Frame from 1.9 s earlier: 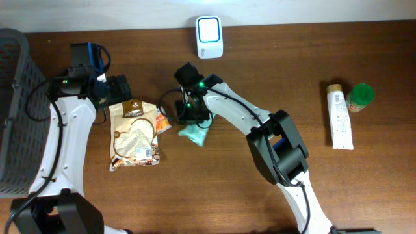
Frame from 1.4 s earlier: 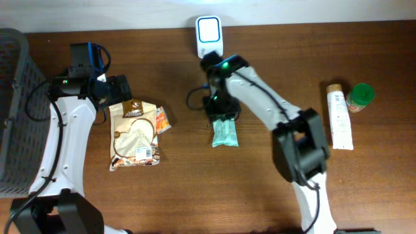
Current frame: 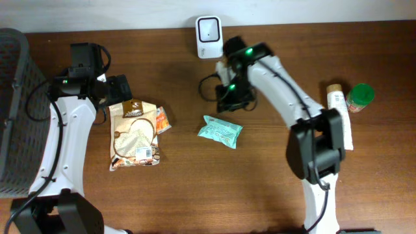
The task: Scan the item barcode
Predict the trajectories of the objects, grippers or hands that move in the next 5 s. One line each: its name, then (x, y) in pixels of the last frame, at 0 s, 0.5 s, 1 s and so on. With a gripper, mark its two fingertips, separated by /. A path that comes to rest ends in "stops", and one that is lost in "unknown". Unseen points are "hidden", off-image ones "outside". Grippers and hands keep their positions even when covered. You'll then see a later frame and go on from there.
teal wipes packet: (220, 131) (220, 131) (220, 131) (220, 131) (217, 131) (205, 128) (211, 128) (225, 101) (233, 70) (224, 29) hidden
robot's right gripper: (219, 111)/(227, 110) (253, 90)/(266, 88) (239, 110)/(251, 113) (229, 127)/(241, 134) (221, 126)/(232, 133) (214, 124)/(215, 124) (221, 121)/(221, 121) (238, 88)/(238, 88) (245, 79)/(245, 79) (235, 25)/(235, 25) (227, 14)/(227, 13)

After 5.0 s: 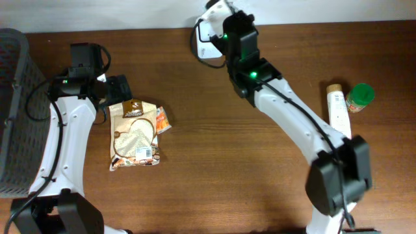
teal wipes packet: hidden (219, 14) (213, 23) (213, 12) (235, 4) (309, 50) (314, 96) (312, 119) (309, 122) stops
robot's right gripper: (227, 14)/(227, 13) (217, 14)/(217, 14) (210, 25)/(210, 25) (210, 16)/(210, 16) (226, 0)/(227, 0) (321, 51)/(321, 51) (337, 101)/(337, 101) (328, 106)/(339, 115) (283, 87)/(295, 91) (183, 82)/(193, 81) (165, 109)/(174, 108)

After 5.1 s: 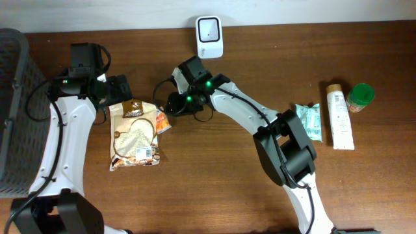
small orange packet: (162, 121) (176, 116) (190, 111) (206, 103) (224, 89) (242, 75) (243, 50) (218, 8) hidden hidden (216, 17)
robot's right gripper: (166, 111)/(172, 110) (163, 124)/(168, 123) (172, 125)/(172, 125) (213, 104)/(213, 104) (225, 91)/(225, 91) (242, 79)/(242, 79) (248, 75)/(248, 75) (222, 15)/(222, 15) (217, 22)/(217, 22) (218, 29)/(219, 29) (226, 25)/(226, 25)

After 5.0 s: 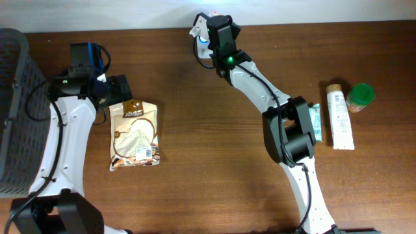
teal wipes packet: (309, 122) (309, 122) (309, 122) (309, 122) (309, 122) (320, 123) stops
small orange packet: (216, 17) (209, 18) hidden (233, 90) (283, 124) (301, 124) stops
beige grain pouch: (135, 135) (135, 135) (135, 135) (135, 135) (135, 135) (135, 135) (135, 135) (135, 135) (135, 135) (156, 135) (191, 136)
robot's right gripper: (226, 25)/(226, 25) (218, 28)/(218, 28) (219, 33)/(219, 33) (237, 95)/(238, 95) (286, 126)/(287, 126) (301, 127)/(330, 139) (250, 83)/(280, 88) (169, 97)/(188, 96) (147, 118)/(161, 117) (149, 127)/(150, 127) (195, 126)/(196, 126)

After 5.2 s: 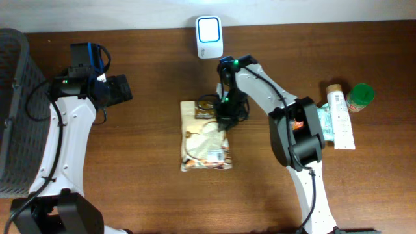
beige grain pouch: (205, 136) (224, 137) (225, 137) (225, 137) (218, 138) (213, 137) (211, 135) (211, 134) (211, 129) (213, 122) (213, 122)
robot's right gripper: (223, 130)/(223, 130) (245, 118)/(251, 118) (256, 132)/(267, 131) (250, 154)/(258, 154) (227, 165)/(237, 163) (206, 151)/(215, 149) (225, 155)/(235, 155) (211, 165)/(222, 165) (201, 159)/(211, 159) (197, 117)/(210, 117) (228, 82)/(241, 82)

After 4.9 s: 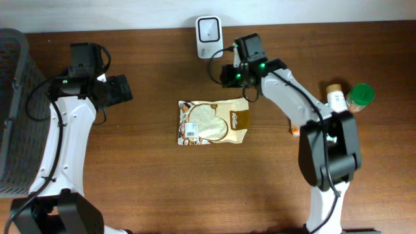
beige grain pouch: (213, 122) (213, 122) (212, 122) (211, 125) (209, 135) stops
robot's right gripper: (223, 79)/(237, 79) (232, 99)/(247, 99) (242, 110)/(243, 110) (228, 97)/(228, 97) (235, 125)/(235, 125) (212, 108)/(224, 106) (203, 110)/(213, 105) (199, 114)/(207, 110) (204, 111)/(205, 111) (222, 102)/(222, 102) (237, 114)/(250, 115)

